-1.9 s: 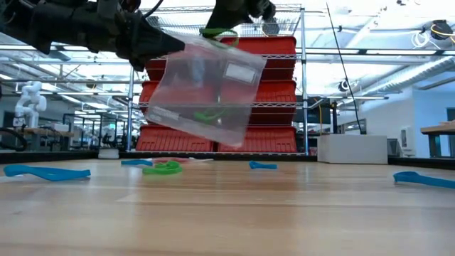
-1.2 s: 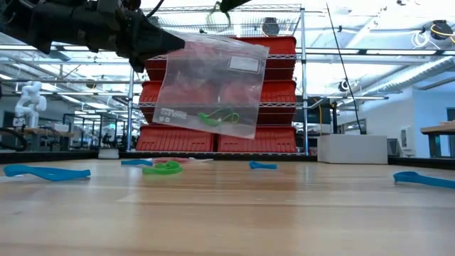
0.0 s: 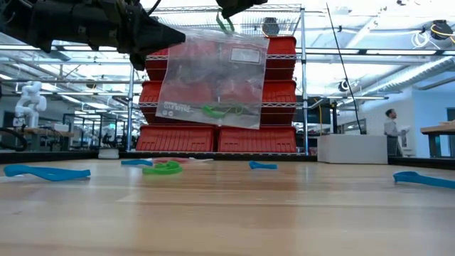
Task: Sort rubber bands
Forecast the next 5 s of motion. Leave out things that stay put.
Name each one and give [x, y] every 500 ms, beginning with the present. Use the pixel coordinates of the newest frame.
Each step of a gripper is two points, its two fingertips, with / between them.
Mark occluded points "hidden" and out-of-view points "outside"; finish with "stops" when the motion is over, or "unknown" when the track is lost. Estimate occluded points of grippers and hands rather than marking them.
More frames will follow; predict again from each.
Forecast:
clear zip bag: [213, 78] [214, 78] [214, 78] [213, 78] [212, 80] [209, 85] [207, 90] [205, 93] [205, 94] stops
green rubber band: [221, 111] [221, 111] [220, 112] [220, 111] [219, 113] [217, 117] [214, 123] [211, 127] [211, 127] stops
green rubber band: [225, 22] [225, 20] [228, 21] [233, 23] hidden [240, 44] [239, 43] [292, 109] [309, 168] [307, 170] [306, 172]
robot's left gripper: [183, 38]/[183, 38] [183, 37]/[183, 37] [183, 38]/[183, 38] [183, 38]/[183, 38] [183, 40]/[183, 40] [182, 47]/[182, 47] [181, 54]/[181, 54] [181, 54]/[181, 54] stops
robot's right gripper: [225, 14]/[225, 14] [222, 13]/[222, 13] [231, 19]/[231, 19] [242, 15]/[242, 15] [239, 29]/[239, 29] [237, 30]/[237, 30] [233, 33]/[233, 33] [289, 117]/[289, 117] [299, 161]/[300, 160] [290, 159]/[308, 156] [290, 174]/[313, 173]

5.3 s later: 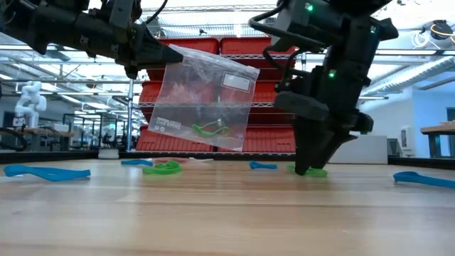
clear zip bag: [204, 97] [205, 96] [205, 96] [206, 96] [205, 96] [206, 96] [203, 98] [204, 98] [199, 84] [190, 67] [189, 74]
green rubber band: [210, 130] [210, 130] [210, 130] [211, 130] [211, 130] [211, 130] [202, 131] [202, 133] [205, 116] [202, 95] [198, 105]
green rubber band: [308, 171] [266, 103] [223, 35] [214, 41] [210, 39] [209, 38] [211, 57] [211, 96] [204, 103] [196, 87] hidden
robot's left gripper: [181, 58]/[181, 58] [181, 58]/[181, 58] [181, 56]/[181, 56] [181, 55]/[181, 55] [181, 55]/[181, 55] [181, 55]/[181, 55] [181, 55]/[181, 55] [181, 55]/[181, 55] [170, 47]/[170, 47] [157, 39]/[157, 39] [158, 45]/[158, 45]
robot's right gripper: [304, 178]/[318, 176] [319, 165]/[319, 165] [226, 36]/[226, 36] [216, 40]/[216, 40] [210, 35]/[210, 35] [211, 34]/[211, 34] [215, 64]/[215, 64] [214, 62]/[218, 61] [257, 29]/[261, 32] [193, 97]/[203, 102] [165, 156]/[183, 155]

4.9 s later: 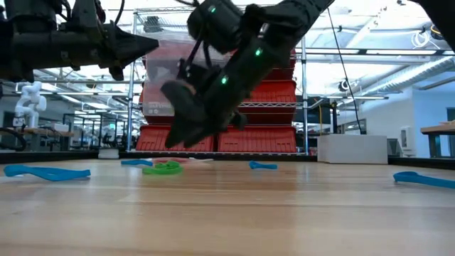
clear zip bag: [188, 74] [191, 76] [191, 78] [195, 90] [198, 102] [198, 102] [198, 102] [198, 103] [198, 103] [197, 102] [195, 105]
green rubber band: [198, 104] [199, 107] hidden hidden [205, 137] [205, 137] [205, 137] [204, 138] [204, 139] [204, 134] hidden
green rubber band: [161, 170] [168, 166] [164, 129] [186, 85] [209, 41] [209, 47] [203, 56] [205, 65] [197, 112] [198, 115] hidden
green rubber band: [168, 166] [173, 168] [186, 171] stops
robot's left gripper: [158, 44]/[158, 44] [158, 45]/[158, 45] [158, 47]/[158, 47] [165, 63]/[165, 63] [170, 65]/[170, 65] [170, 65]/[170, 65] [170, 65]/[170, 65] [170, 65]/[170, 65] [170, 65]/[170, 65] [171, 67]/[171, 67] [171, 70]/[171, 70]
robot's right gripper: [167, 146]/[184, 147] [177, 167]/[185, 165] [173, 116]/[173, 116] [199, 21]/[199, 21] [210, 23]/[210, 23] [214, 32]/[214, 32] [209, 46]/[209, 46] [196, 38]/[198, 36] [242, 32]/[246, 31] [226, 111]/[234, 116] [172, 152]/[194, 149]

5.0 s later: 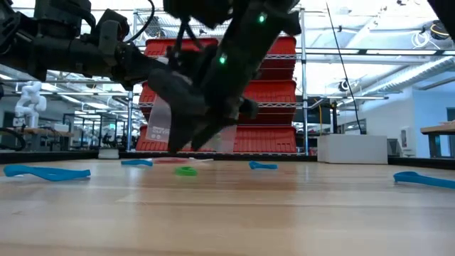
green rubber band: [186, 171] [187, 171] [192, 171] [195, 171] [195, 171] [186, 159] [181, 97] [197, 58] [205, 62] [205, 68] [206, 89]
robot's right gripper: [172, 152]/[194, 149] [179, 167]/[195, 164] [188, 167]/[188, 167] [188, 108]/[189, 108] [178, 164]/[195, 159] [185, 169]/[186, 169] [178, 72]/[178, 72] [197, 48]/[197, 48] [204, 56]/[204, 56] [205, 66]/[205, 66] [197, 69]/[197, 69]

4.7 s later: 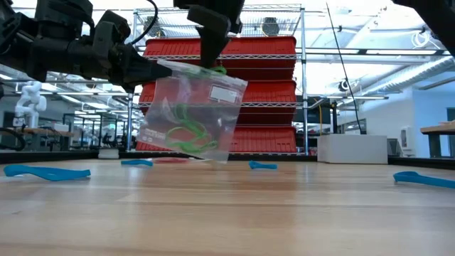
clear zip bag: [192, 111] [194, 110] [196, 104] [195, 107] [193, 124] [191, 148] [188, 169] [181, 167] [186, 169] [181, 171] [175, 172]
green rubber band: [198, 146] [197, 146] [199, 139] [196, 143] [194, 153] [192, 162] [189, 169] [170, 166] [175, 169] [166, 171] [158, 173]
green rubber band: [187, 138] [189, 137] [192, 132] [191, 134] [184, 148] [183, 159] [183, 168] [167, 164] [172, 167] [162, 169] [153, 171]
green rubber band: [191, 124] [190, 126] [191, 123] [190, 127] [183, 144] [184, 157] [186, 166] [173, 164] [177, 166] [169, 168] [161, 171]
green rubber band: [204, 72] [208, 101] [212, 112] [209, 116] [199, 141] [196, 158] [196, 168] [179, 165] [183, 166] [177, 169] [171, 172]
robot's left gripper: [171, 73]/[171, 73] [171, 72]/[171, 72] [171, 67]/[171, 67] [169, 67]/[169, 67] [170, 92]/[170, 92] [168, 105]/[164, 104] [174, 99]/[164, 92] [150, 141]/[147, 142] [137, 170]/[136, 169] [178, 135]/[178, 135] [177, 142]/[177, 142]
robot's right gripper: [204, 70]/[204, 70] [193, 61]/[196, 61] [213, 18]/[217, 21] [252, 72]/[255, 71] [279, 88]/[284, 95] [263, 76]/[270, 97] [266, 154]/[272, 161] [248, 154]/[248, 154] [255, 143]/[257, 144] [282, 151]/[297, 155] [261, 162]/[261, 162]

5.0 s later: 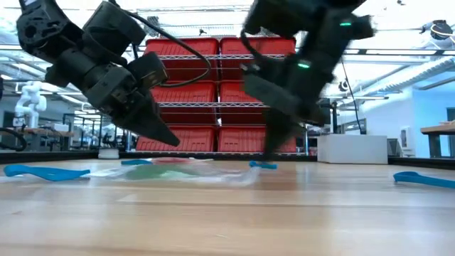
clear zip bag: [175, 172] [179, 172] [199, 172] [227, 172] [227, 172] [227, 172] [230, 163] [232, 153] [227, 138] [214, 122] [213, 119]
green rubber band: [158, 173] [158, 173] [174, 174] [222, 176] [222, 176] [222, 176] [213, 174] [208, 171] [198, 162] [187, 148] [187, 145]
green rubber band: [153, 171] [154, 171] [172, 172] [219, 175] [219, 175] [219, 175] [215, 172] [213, 167] [204, 154] [190, 136] [188, 133]
green rubber band: [161, 171] [161, 171] [180, 171] [227, 174] [227, 174] [227, 174] [225, 170] [225, 163] [216, 151] [201, 135] [200, 132]
green rubber band: [171, 172] [171, 172] [188, 172] [237, 176] [237, 176] [237, 176] [235, 169] [237, 161] [230, 149] [217, 135] [216, 133]
robot's left gripper: [177, 142]/[177, 142] [182, 115]/[182, 115] [179, 108]/[179, 108] [171, 98]/[170, 96] [173, 93]/[168, 86] [173, 94]/[168, 86] [172, 96]/[168, 88] [173, 96]/[168, 89] [171, 88]/[165, 80] [180, 76]/[175, 64] [187, 77]/[184, 69]
robot's right gripper: [261, 162]/[261, 162] [238, 151]/[250, 155] [236, 166]/[244, 166] [227, 99]/[227, 99] [221, 126]/[226, 126] [218, 160]/[224, 160] [225, 169]/[226, 168] [225, 124]/[225, 123] [222, 108]/[222, 108] [207, 79]/[207, 79] [207, 78]/[207, 78]

